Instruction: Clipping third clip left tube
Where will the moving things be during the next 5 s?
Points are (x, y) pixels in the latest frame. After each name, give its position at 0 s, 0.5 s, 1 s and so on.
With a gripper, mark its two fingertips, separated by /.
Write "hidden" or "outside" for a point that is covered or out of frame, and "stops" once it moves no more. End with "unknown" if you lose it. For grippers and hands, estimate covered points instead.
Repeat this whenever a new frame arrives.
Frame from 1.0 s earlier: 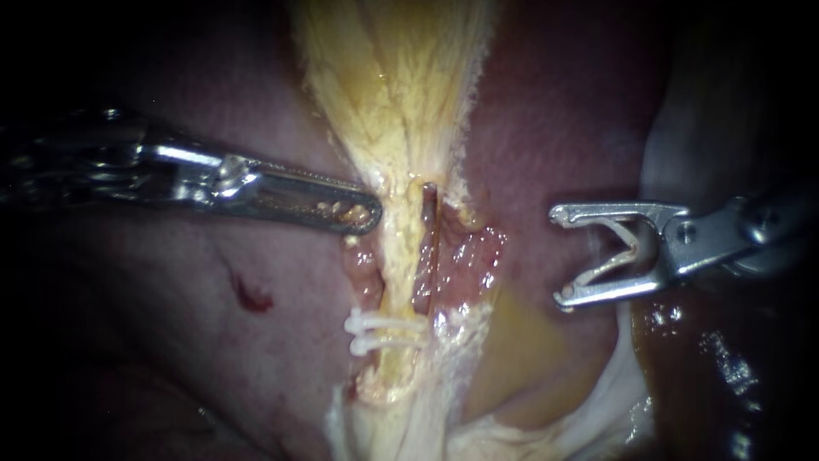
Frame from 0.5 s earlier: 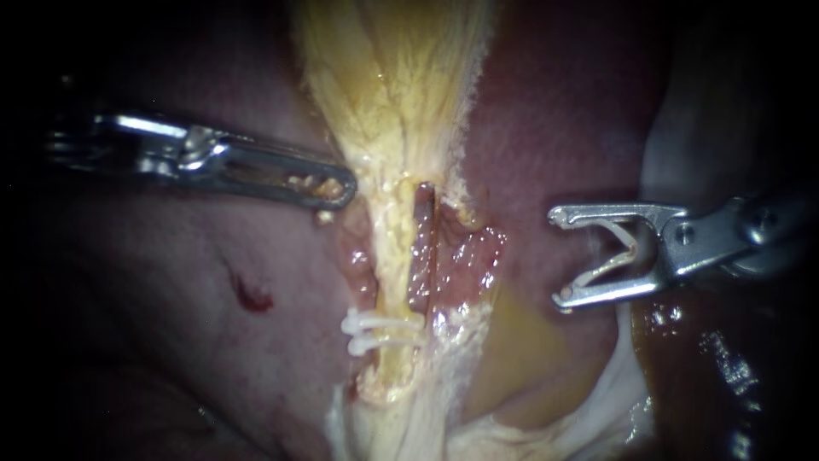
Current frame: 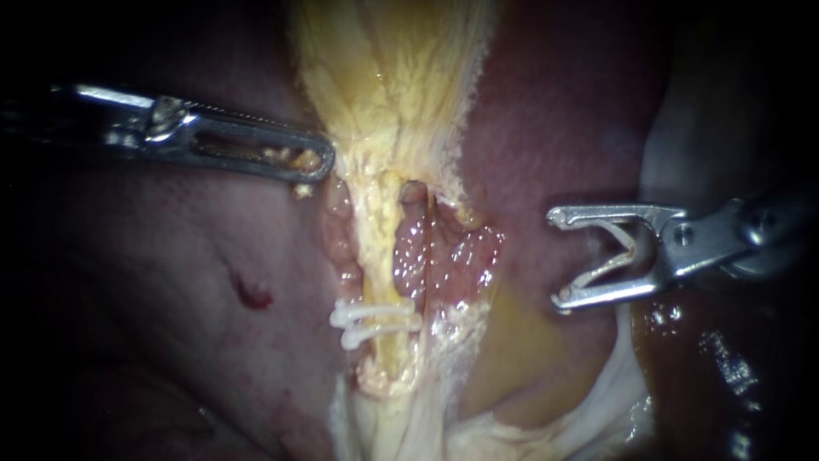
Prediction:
white surgical clip: (607, 255) (552, 273) (486, 271) (460, 267) (454, 264) (448, 263) (444, 264) (421, 269) (394, 275) (368, 281) (361, 283)
right gripper: (549, 216)/(553, 302) (494, 234)/(496, 319) (437, 239)/(434, 316) (413, 238)/(407, 310) (406, 237)/(400, 306) (401, 235)/(396, 302) (396, 235)/(392, 301) (373, 242)/(372, 308) (345, 249)/(348, 316) (317, 257)/(324, 325) (308, 260)/(318, 327)

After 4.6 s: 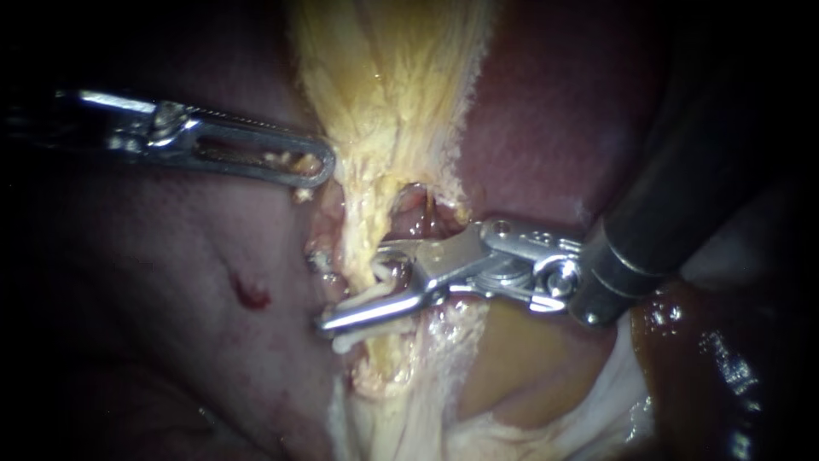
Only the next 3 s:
white surgical clip: (362, 282) (360, 283) (359, 284) (360, 273) (363, 259) (357, 254) (362, 264)
yellowish cystic duct tube: (366, 273) (367, 272) (368, 270) (372, 267) (377, 263) (379, 264) (383, 269)
right gripper: (311, 259)/(319, 327) (307, 260)/(317, 327) (304, 261)/(316, 327) (305, 248)/(315, 310) (307, 232)/(313, 289) (305, 237)/(306, 267) (312, 255)/(311, 272)

